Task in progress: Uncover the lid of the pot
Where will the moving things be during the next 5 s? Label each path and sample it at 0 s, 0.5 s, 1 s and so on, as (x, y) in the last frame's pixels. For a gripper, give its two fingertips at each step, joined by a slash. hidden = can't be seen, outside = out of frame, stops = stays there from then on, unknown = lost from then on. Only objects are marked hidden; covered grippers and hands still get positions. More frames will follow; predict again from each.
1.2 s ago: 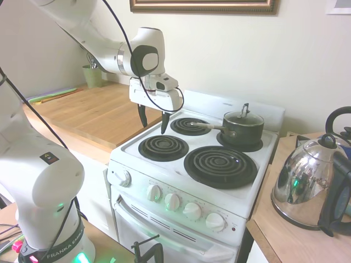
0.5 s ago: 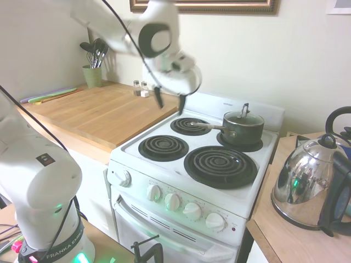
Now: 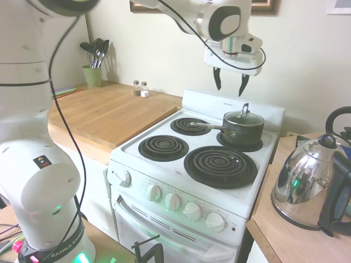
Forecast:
glass pot lid: (243, 117) (243, 117) (243, 117) (243, 117) (243, 116) (238, 107) (234, 99) (184, 86) (155, 99) (149, 104) (147, 108)
robot gripper: (219, 90)/(239, 96) (226, 97)/(246, 104) (233, 103)/(252, 110) (239, 106)/(250, 111) (240, 111)/(244, 112) (235, 101)/(239, 103) (231, 92)/(234, 93) (181, 81)/(185, 81) (153, 95)/(157, 95) (148, 101)/(151, 101) (145, 104)/(148, 105)

